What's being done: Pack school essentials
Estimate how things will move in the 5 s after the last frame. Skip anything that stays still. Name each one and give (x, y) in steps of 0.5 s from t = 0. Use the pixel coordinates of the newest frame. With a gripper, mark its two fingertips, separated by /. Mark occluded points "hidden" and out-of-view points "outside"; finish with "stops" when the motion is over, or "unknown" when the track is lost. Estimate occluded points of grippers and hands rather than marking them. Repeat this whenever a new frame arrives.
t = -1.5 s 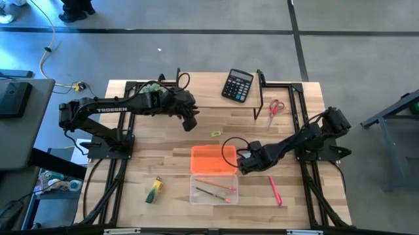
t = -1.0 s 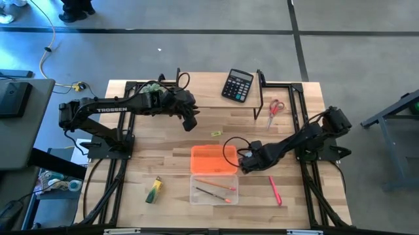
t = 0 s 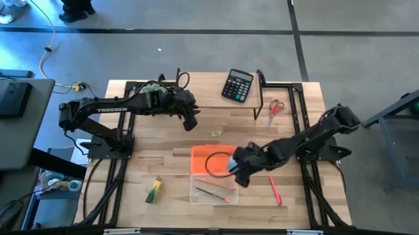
blue sticky note pad: (236, 164) hidden hidden hidden hidden (224, 188) stops
robot's left gripper: (199, 107)/(200, 111) (199, 107)/(200, 111) (199, 107)/(200, 111) (199, 107)/(200, 111) (199, 107)/(200, 111) (199, 107)/(200, 111) (199, 107)/(200, 111) (200, 106)/(202, 109) (202, 104)/(204, 108) (209, 109)/(213, 119) (216, 122)/(219, 132)
robot's right gripper: (234, 173)/(239, 161) (225, 189)/(227, 175) (226, 195)/(227, 181) (225, 196)/(228, 178) (222, 188)/(228, 171) (224, 164)/(234, 147) (235, 132)/(247, 116) (254, 108)/(268, 94) (262, 102)/(277, 88) stops

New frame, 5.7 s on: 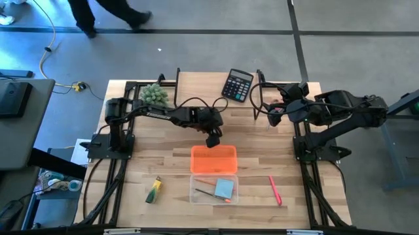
robot's left gripper: (217, 124)/(220, 134) (215, 127)/(218, 137) (214, 128)/(216, 135) (213, 132)/(214, 135) (214, 137)/(214, 137) (212, 139)/(212, 139) (199, 138)/(199, 138) (200, 136)/(200, 136) (207, 135)/(207, 138) (204, 141)/(204, 146) (205, 147)/(205, 152)

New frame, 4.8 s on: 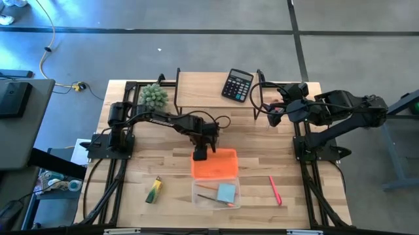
small yellow-green eraser: hidden hidden hidden hidden hidden hidden hidden hidden hidden (219, 153) (217, 174)
robot's left gripper: (205, 145)/(205, 150) (208, 141)/(208, 146) (210, 140)/(210, 145) (210, 139)/(210, 147) (209, 137)/(209, 145) (208, 138)/(208, 147) (208, 143)/(208, 146) (208, 144)/(208, 145) (212, 146)/(212, 147) (220, 151)/(220, 152) (216, 175)/(215, 176)

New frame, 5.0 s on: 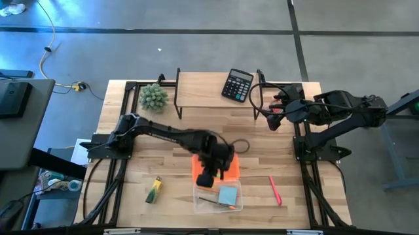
robot's left gripper: (216, 175)/(215, 176) (216, 195)/(216, 196) (214, 190)/(214, 191) (209, 194)/(209, 194) (206, 193)/(206, 193) (205, 195)/(205, 195) (206, 193)/(206, 193) (208, 189)/(208, 189) (209, 187)/(209, 187) (210, 188)/(210, 188) (206, 195)/(206, 195)
robot's right gripper: (260, 110)/(274, 98) (255, 123)/(267, 111) (259, 139)/(270, 126) (264, 168)/(275, 154) (272, 194)/(285, 180) (277, 202)/(292, 190) (283, 191)/(298, 179) (283, 190)/(296, 182) (278, 198)/(290, 192) (276, 201)/(287, 196) (275, 202)/(285, 198)

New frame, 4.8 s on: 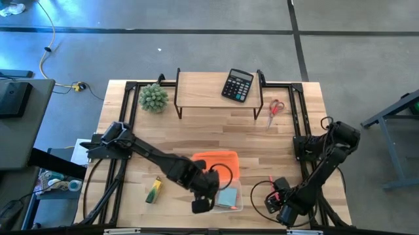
pink pen: (275, 191) (275, 191) (275, 191) (273, 194) (261, 193) (238, 190) (227, 192) (222, 196) (218, 200) stops
robot's left gripper: (208, 191)/(208, 191) (204, 196)/(204, 196) (198, 198)/(198, 198) (189, 208)/(189, 208) (183, 206)/(183, 206) (175, 191)/(175, 191) (168, 177)/(168, 177) (170, 178)/(170, 178) (170, 178)/(170, 179) (169, 176)/(170, 180) (177, 162)/(178, 165)
robot's right gripper: (275, 202)/(285, 198) (276, 203)/(284, 200) (278, 202)/(281, 201) (278, 204)/(280, 203) (264, 204)/(266, 203) (246, 195)/(248, 193) (224, 193)/(226, 191) (228, 202)/(229, 200) (232, 203)/(235, 195) (237, 176)/(242, 167) (249, 133)/(257, 128)

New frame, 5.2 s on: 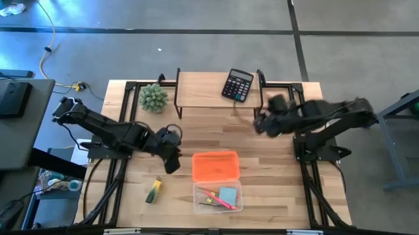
robot's left gripper: (181, 151)/(182, 155) (183, 132)/(185, 135) (182, 118)/(184, 121) (180, 113)/(182, 116) (184, 108)/(186, 111) (186, 106)/(188, 109) stops
robot's right gripper: (257, 115)/(266, 110) (285, 79)/(294, 79) (296, 81)/(306, 82) (282, 89)/(290, 92) (279, 96)/(285, 100) (276, 99)/(281, 105) (277, 92)/(282, 97) (274, 98)/(280, 103) (274, 104)/(280, 108) stops

